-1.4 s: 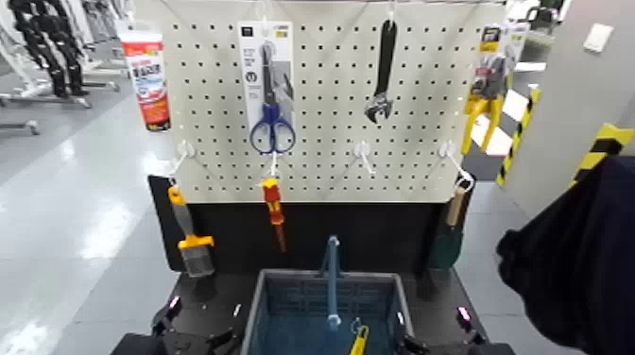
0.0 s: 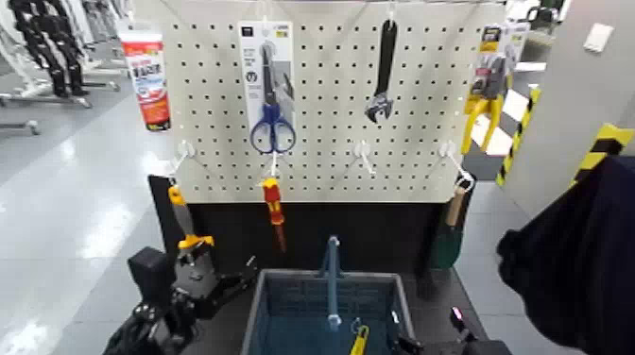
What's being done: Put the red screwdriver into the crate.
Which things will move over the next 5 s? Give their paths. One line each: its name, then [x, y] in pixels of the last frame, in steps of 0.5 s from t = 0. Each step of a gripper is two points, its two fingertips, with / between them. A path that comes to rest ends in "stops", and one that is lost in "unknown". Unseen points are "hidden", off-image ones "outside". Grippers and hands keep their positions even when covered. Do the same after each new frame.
red screwdriver: [276, 213] [276, 213] [276, 213] [276, 213] [276, 213] [278, 212] [280, 213] [282, 216] [283, 218] [281, 237] [279, 257]
robot's left gripper: [205, 247]/[253, 263] [227, 222]/[270, 241] [242, 208]/[281, 229] [254, 199]/[290, 220] [272, 195]/[294, 208] [283, 197]/[288, 201] [286, 198]/[291, 201] [287, 201]/[293, 205] [289, 200]/[294, 204] [287, 218]/[293, 221] [284, 243]/[290, 245]

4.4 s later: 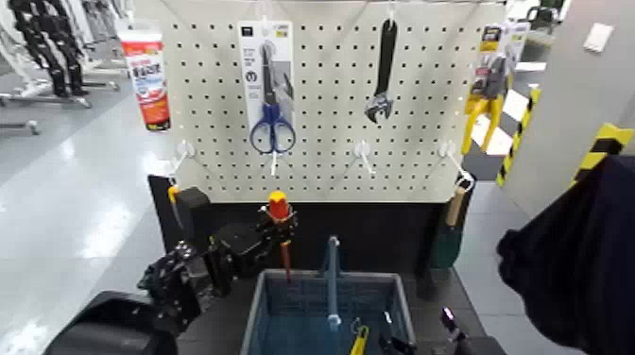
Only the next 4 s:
red screwdriver: [282, 233] [276, 252] [292, 277] [301, 295] [311, 323] [344, 324] stops
yellow-handled tool: [359, 343] [359, 343] [359, 343] [359, 343] [359, 343] [343, 340] stops
robot's left gripper: [288, 214]/[294, 217] [283, 236]/[288, 239] [296, 258]/[301, 260] [305, 275]/[310, 277] [297, 276]/[315, 280] [279, 264]/[312, 276] [251, 250]/[291, 265] [216, 267]/[264, 281] [194, 284]/[248, 294]

